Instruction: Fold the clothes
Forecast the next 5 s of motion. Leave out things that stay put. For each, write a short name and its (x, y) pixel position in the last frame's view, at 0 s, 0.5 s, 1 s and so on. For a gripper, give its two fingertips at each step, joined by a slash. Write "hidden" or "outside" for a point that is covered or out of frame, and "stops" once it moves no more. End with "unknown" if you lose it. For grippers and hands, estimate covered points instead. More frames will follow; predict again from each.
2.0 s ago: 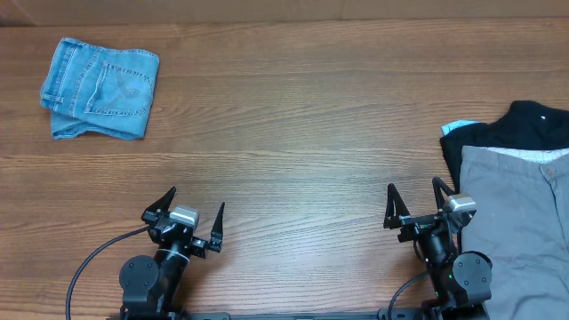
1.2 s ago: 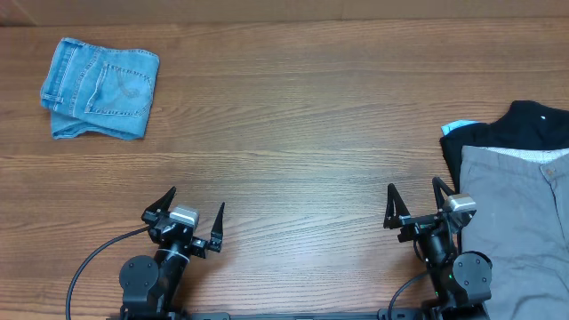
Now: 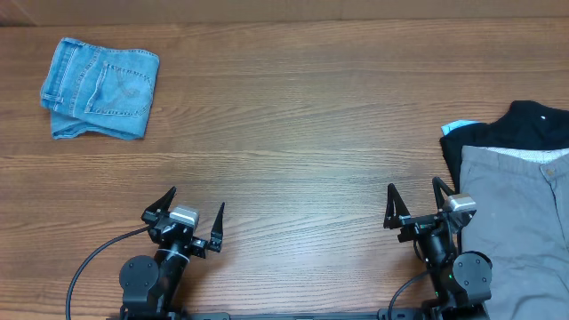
robot's left gripper: (176, 189)/(222, 203) (176, 189)/(222, 203) (175, 188)/(221, 203) (165, 178)/(216, 192) (157, 143)/(209, 152) (161, 109)/(210, 114) (166, 115)/(214, 118) (166, 108)/(214, 112) stops
robot's right gripper: (390, 185)/(433, 179) (390, 185)/(433, 179) (390, 185)/(433, 179) (380, 191)/(419, 174) (385, 169)/(426, 160) (362, 129)/(402, 137) (447, 121)/(474, 150) (464, 155)/(487, 177) (460, 158)/(486, 177) (472, 174)/(483, 181) (468, 155)/(490, 170)

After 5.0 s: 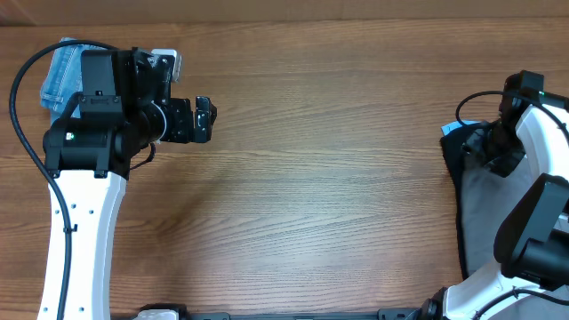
grey shorts: (525, 233) (525, 233) (526, 229) (528, 225) (516, 218) (450, 199) (385, 180) (372, 176) (363, 175) (318, 172) (274, 168)
robot's left gripper: (166, 108)/(214, 112) (166, 109)/(214, 113) (166, 110)/(214, 114) (166, 110)/(214, 114) (164, 110)/(212, 113) (105, 89)/(164, 87) (182, 87)/(230, 100) (239, 114)/(270, 130) (249, 142)/(250, 142) (142, 164)/(143, 164) (155, 135)/(167, 132)
robot's right gripper: (468, 155)/(490, 170) (452, 159)/(474, 168) (461, 175)/(471, 179) (470, 179)/(470, 179) (478, 104)/(479, 105) (250, 110)/(282, 103) (305, 71)/(344, 69) (375, 88)/(420, 90) (373, 96)/(417, 98) (377, 99)/(422, 102) (373, 92)/(412, 105)

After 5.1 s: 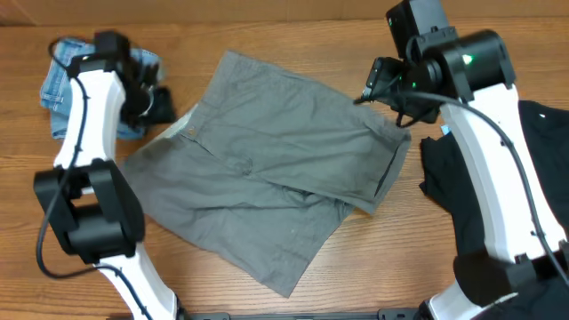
grey shorts: (265, 167) (265, 167) (259, 165) (236, 158) (236, 158) (249, 160) (269, 164) stops
robot's left gripper: (165, 115)/(181, 114) (224, 86)/(241, 92) (208, 93)/(214, 94) (161, 86)/(174, 84) (149, 33)/(170, 30) outside outside/(144, 1) (56, 41)/(101, 38) (99, 164)/(143, 148) (134, 228)/(165, 209) (135, 234)/(163, 214)
robot's right gripper: (372, 90)/(409, 104) (361, 92)/(398, 104) (360, 92)/(397, 104) (361, 117)/(396, 132) (341, 177)/(367, 187) (348, 198)/(348, 199) (391, 186)/(403, 194) (395, 163)/(415, 175) (372, 183)/(395, 196) (369, 202)/(394, 218) (369, 201)/(394, 217)

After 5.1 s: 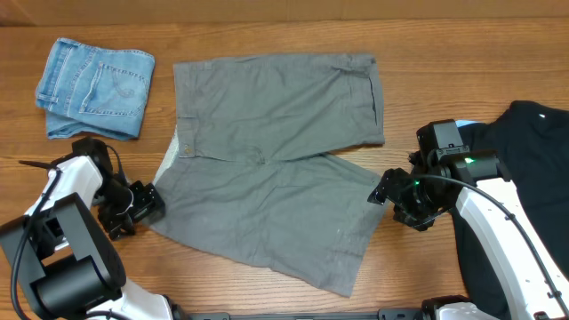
robot's left gripper: (135, 232)/(164, 211) (135, 228)/(168, 203) (149, 225)/(177, 199) (148, 223)/(175, 196) (149, 222)/(174, 196) (147, 222)/(168, 199) (139, 229)/(153, 211) (142, 227)/(148, 220) stops
robot's right gripper: (369, 200)/(394, 217) (369, 197)/(393, 214) (369, 198)/(393, 214) (369, 197)/(393, 214) (369, 197)/(393, 213) (369, 197)/(393, 214) (371, 198)/(395, 214) (372, 206)/(397, 225) (359, 216)/(389, 243) (338, 243)/(375, 268) (344, 270)/(376, 295)

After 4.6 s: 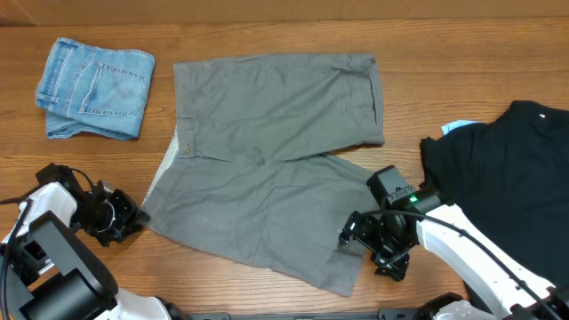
grey shorts: (271, 164) (271, 164) (271, 164) (271, 164) (271, 164) (271, 163) (271, 161) (271, 161) (265, 148) (251, 143) (254, 142)
robot's left gripper: (142, 227)/(149, 218) (142, 227)/(150, 217) (142, 227)/(150, 217) (142, 227)/(150, 217) (142, 227)/(150, 217) (142, 227)/(150, 217) (142, 227)/(150, 217) (146, 223)/(146, 223) (133, 215)/(133, 215) (103, 198)/(103, 198) (103, 196)/(103, 195)
robot's right gripper: (340, 246)/(376, 272) (345, 275)/(375, 300) (337, 287)/(352, 298) (343, 287)/(352, 295) (344, 288)/(354, 295) (350, 291)/(350, 291) (353, 264)/(353, 264) (351, 254)/(351, 254) (366, 234)/(366, 234) (382, 188)/(382, 188) (380, 135)/(380, 135)

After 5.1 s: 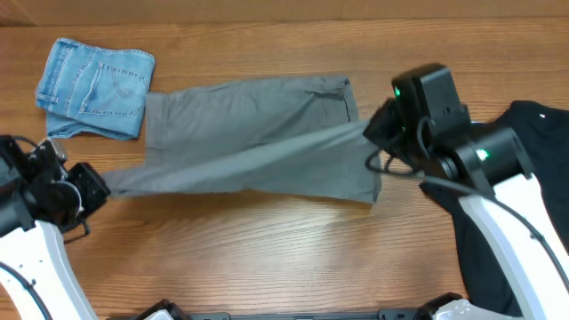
grey shorts: (255, 141) (256, 133) (261, 133) (260, 132) (260, 132) (259, 134) (271, 143) (292, 155) (287, 158) (287, 162) (290, 166)
robot's left gripper: (104, 188)/(104, 187) (116, 128)/(116, 128) (143, 111)/(143, 111) (134, 115)/(148, 104) (136, 151)/(155, 140) (136, 160)/(156, 150) (136, 161)/(156, 151) (162, 137)/(179, 133) (198, 158)/(199, 158) (175, 168)/(175, 168) (203, 126)/(210, 126)
robot's right gripper: (378, 124)/(378, 124) (367, 69)/(367, 69) (357, 62)/(357, 62) (354, 78)/(379, 94) (369, 131)/(397, 144) (334, 148)/(352, 155) (370, 184)/(378, 187) (382, 146)/(406, 157) (358, 155)/(367, 159) (369, 203)/(371, 204) (362, 136)/(371, 141)

